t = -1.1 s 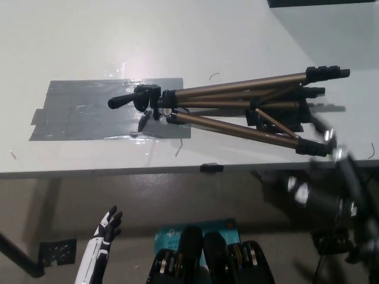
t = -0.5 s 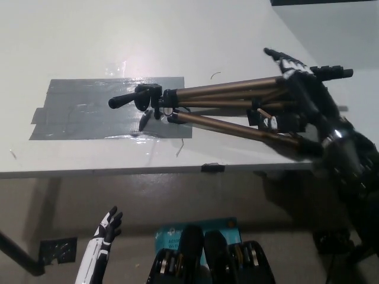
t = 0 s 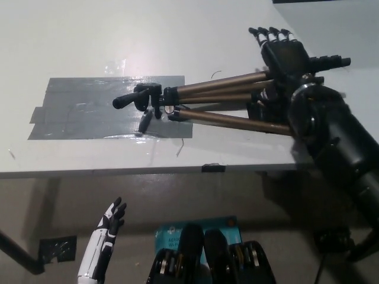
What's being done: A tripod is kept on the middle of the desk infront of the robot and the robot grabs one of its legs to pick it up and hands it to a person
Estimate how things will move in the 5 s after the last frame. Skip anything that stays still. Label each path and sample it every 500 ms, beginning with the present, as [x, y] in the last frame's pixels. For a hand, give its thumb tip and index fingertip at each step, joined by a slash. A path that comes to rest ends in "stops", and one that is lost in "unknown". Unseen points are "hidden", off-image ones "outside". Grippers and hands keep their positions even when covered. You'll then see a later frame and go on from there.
bronze and black tripod: [239, 100] [238, 97] [235, 90] [230, 84] [222, 78] [203, 66] [202, 76] [200, 58] hidden hidden hidden
left robot hand: [114, 217]/[120, 198] [114, 211]/[121, 191] [117, 211]/[123, 188] [119, 207]/[129, 187] [121, 203]/[134, 187] [122, 201]/[138, 187] [127, 195]/[144, 182] [131, 193]/[151, 183] [133, 193]/[152, 183] [134, 195]/[151, 182] [134, 202]/[141, 181]
right robot hand: [251, 96]/[249, 30] [252, 95]/[248, 28] [251, 88]/[259, 58] [246, 83]/[255, 63] [241, 75]/[251, 54] [228, 57]/[237, 21] [234, 60]/[218, 7] [234, 58]/[220, 4] [229, 58]/[225, 0] [240, 77]/[246, 7] [282, 158]/[290, 64]
human hand: outside outside outside outside outside outside [191, 50]/[180, 87] [185, 44]/[185, 59] outside outside outside

